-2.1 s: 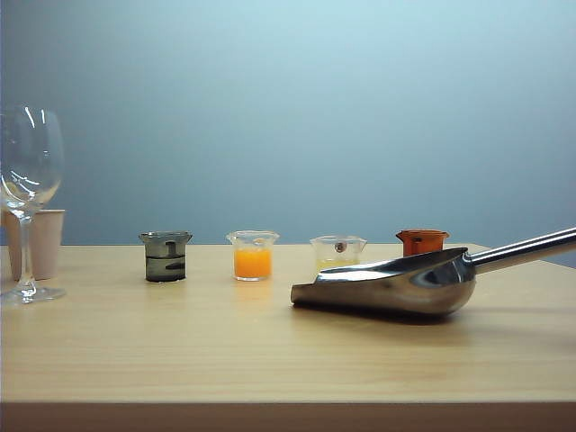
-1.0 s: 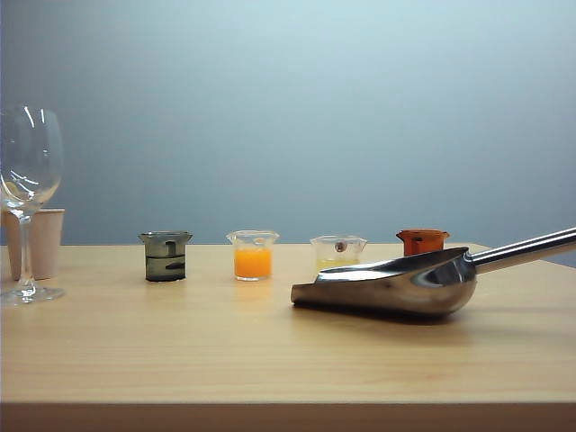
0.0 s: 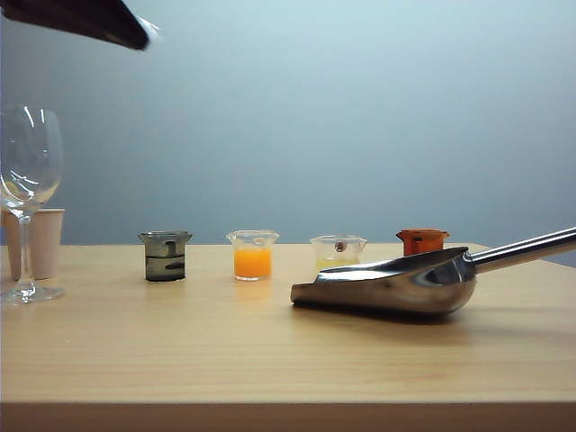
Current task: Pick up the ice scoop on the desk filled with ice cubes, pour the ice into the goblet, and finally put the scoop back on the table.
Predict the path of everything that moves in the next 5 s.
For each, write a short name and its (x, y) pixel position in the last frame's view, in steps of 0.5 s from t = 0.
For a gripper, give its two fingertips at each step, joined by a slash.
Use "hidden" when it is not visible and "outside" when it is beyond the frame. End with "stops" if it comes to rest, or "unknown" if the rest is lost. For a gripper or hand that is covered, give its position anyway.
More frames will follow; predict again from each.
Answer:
metal ice scoop: (421, 277) (421, 277) (421, 277) (423, 275) (402, 259) (301, 202) (232, 131) (184, 94) (147, 82) (130, 90) (138, 91)
robot's left gripper: (150, 46)/(150, 46) (153, 52)/(153, 52) (146, 66)/(146, 66) (141, 74)/(141, 74) (132, 70)/(132, 70) (33, 18)/(33, 18) outside outside outside outside outside
robot's right gripper: outside (569, 171)/outside (491, 199)/(536, 278) (515, 228)/(524, 245) (496, 237)/(502, 254) (404, 197)/(406, 213) (310, 126)/(313, 140) (255, 72)/(258, 85) (218, 85)/(221, 97) (208, 85)/(212, 97) (212, 82)/(215, 94)

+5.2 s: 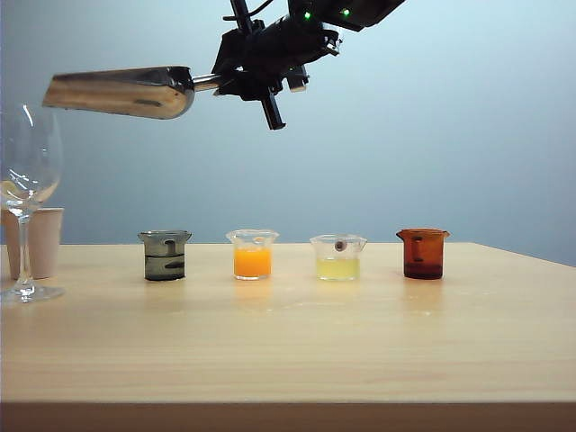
metal ice scoop: (141, 91) (148, 78) (147, 70) (144, 72) (181, 70) (257, 64) (392, 54) (494, 134) (567, 225) (561, 249) (563, 257)
clear ice cubes: hidden hidden (31, 97) (28, 138) (25, 172) stops
robot's right gripper: (212, 82)/(216, 94) (212, 73)/(216, 85) (214, 56)/(219, 68) (210, 55)/(215, 67) (211, 55)/(216, 67) (306, 48)/(311, 59) (436, 28)/(443, 38) outside outside outside outside

